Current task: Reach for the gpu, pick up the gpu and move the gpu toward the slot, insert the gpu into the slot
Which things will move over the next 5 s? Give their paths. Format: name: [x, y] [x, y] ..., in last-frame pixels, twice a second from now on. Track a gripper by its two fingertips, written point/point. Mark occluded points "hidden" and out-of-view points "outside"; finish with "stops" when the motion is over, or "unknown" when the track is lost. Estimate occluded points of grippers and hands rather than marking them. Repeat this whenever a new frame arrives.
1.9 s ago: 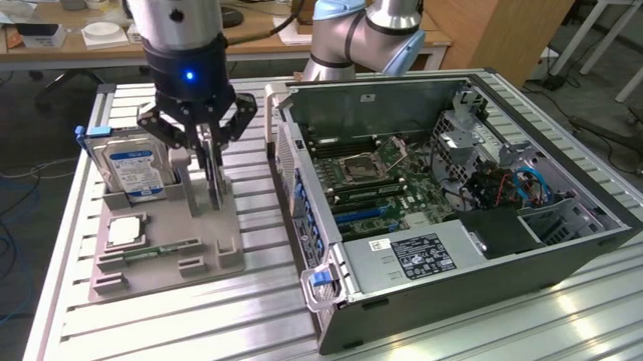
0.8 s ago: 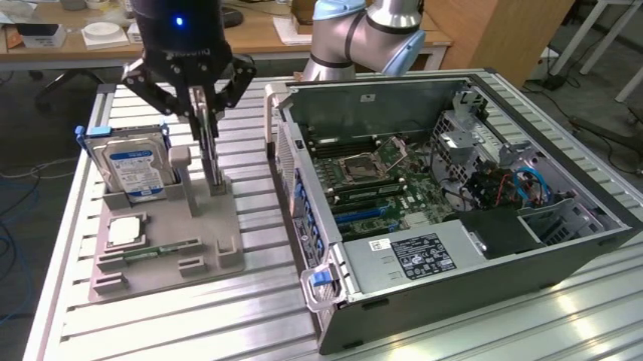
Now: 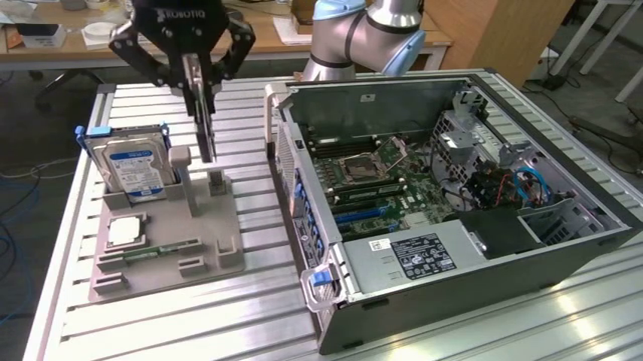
graphics card: [201, 111] [209, 102] [218, 93] [232, 88] [254, 89] [277, 90] [290, 91] [300, 92] [310, 93] [320, 93] [334, 94]
gripper: [209, 111]/[194, 113] [206, 94]/[191, 96] [217, 92]/[202, 93] [237, 90]/[222, 91] [260, 89]/[246, 90] [279, 88]/[266, 90] [297, 88]/[284, 89] [309, 89]/[296, 90] [314, 91]/[302, 92] [322, 92]/[310, 93] [334, 92]/[322, 93]

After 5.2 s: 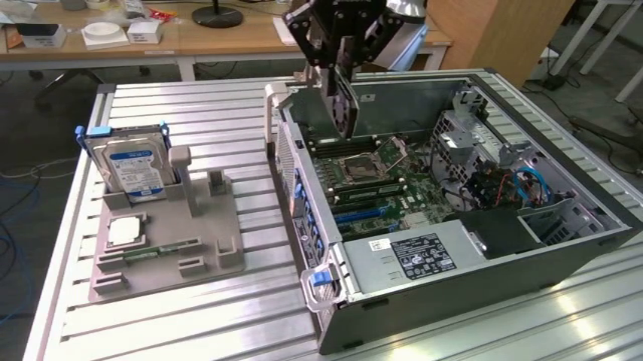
graphics card: [340, 94] [354, 94] [368, 94] [383, 94] [396, 94] [407, 93] [419, 93] [430, 92] [440, 92] stops
gripper: [340, 92]/[328, 93] [354, 92]/[342, 93] [368, 92]/[357, 93] [383, 91]/[372, 92] [396, 91]/[385, 92] [409, 90]/[398, 92] [421, 90]/[411, 91] [433, 90]/[423, 91] [445, 90]/[435, 91] stops

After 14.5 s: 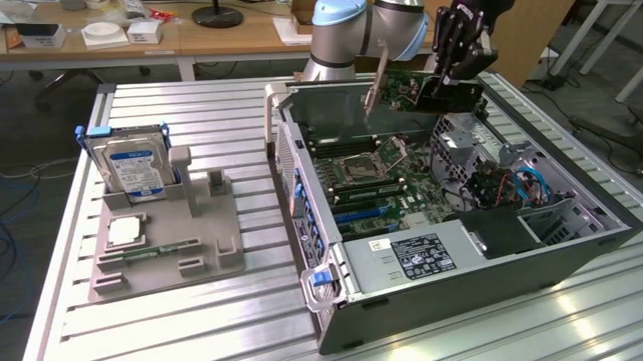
graphics card: [426, 90] [426, 94] [425, 98] [424, 103] [424, 108] [423, 114] [422, 121] [421, 126] [416, 129] [410, 133] [403, 137]
gripper: [435, 90]/[439, 96] [435, 92]/[439, 98] [434, 95]/[438, 102] [431, 100]/[436, 107] [431, 107]/[436, 114] [429, 112]/[434, 119] [429, 119]/[434, 126] [429, 123]/[435, 130] [427, 125]/[432, 133] [420, 127]/[425, 135] [414, 131]/[418, 138]

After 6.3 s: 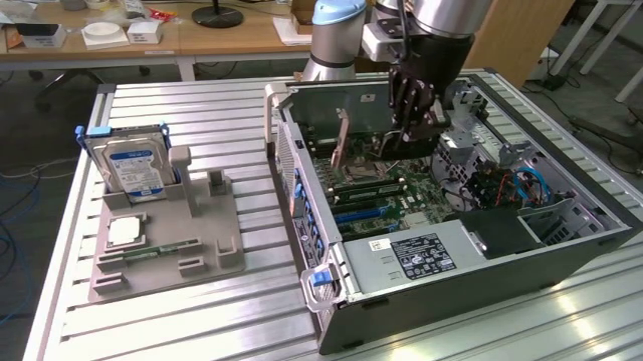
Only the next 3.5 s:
graphics card: [386, 146] [387, 150] [386, 154] [386, 158] [383, 162] [380, 166] [378, 169] [375, 173]
gripper: [396, 141]/[401, 149] [396, 145]/[400, 152] [397, 148]/[401, 156] [395, 151]/[400, 158] [389, 156]/[394, 163] [385, 160]/[390, 168] [384, 165]/[389, 172] [384, 166]/[388, 174]

